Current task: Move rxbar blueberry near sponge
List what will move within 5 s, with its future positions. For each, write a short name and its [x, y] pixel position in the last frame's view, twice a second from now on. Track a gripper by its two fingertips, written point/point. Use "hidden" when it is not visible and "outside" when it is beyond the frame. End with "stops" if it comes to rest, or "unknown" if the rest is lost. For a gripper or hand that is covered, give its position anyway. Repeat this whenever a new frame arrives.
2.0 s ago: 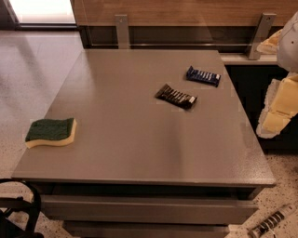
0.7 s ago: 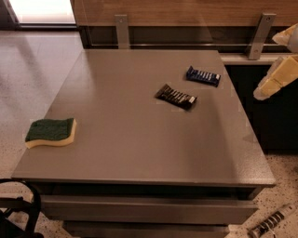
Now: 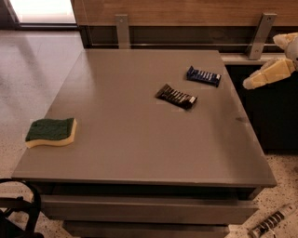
white robot gripper: [244, 86]/[274, 39] [237, 85]/[267, 42] [232, 84]/[262, 44] [230, 81]/[260, 44] [228, 77]/[255, 46] [218, 81]/[242, 51] [212, 89]/[230, 59] [209, 91]/[226, 62] [207, 90]/[221, 65] [205, 88]/[215, 68] [204, 86]/[210, 71]

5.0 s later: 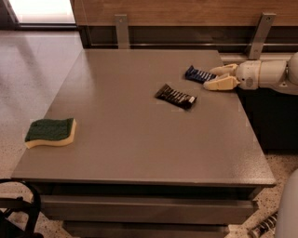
blue snack bar: [203, 77] [203, 78] [203, 78] [209, 66] [213, 57] [216, 49] [208, 57] [194, 72] [182, 81] [170, 89] [153, 99]
white robot gripper: [204, 86]/[210, 71] [204, 84]/[209, 72] [204, 84]/[209, 72] [211, 71]/[216, 59] [216, 63]/[221, 48] [220, 57]/[226, 39] [211, 65]/[217, 47] [196, 80]/[201, 61] [185, 88]/[188, 68] [174, 96]/[176, 76] [157, 106]/[159, 86]

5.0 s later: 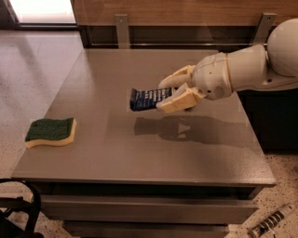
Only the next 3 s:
blue snack bar: [153, 99] [133, 111] [117, 122] [106, 129] [101, 130] [102, 129] [107, 128]
white robot gripper: [157, 106]/[159, 86] [137, 118]/[140, 98] [120, 129]/[125, 110] [108, 136]/[115, 117] [103, 136]/[111, 118] [102, 135]/[110, 115] [103, 131]/[113, 109]

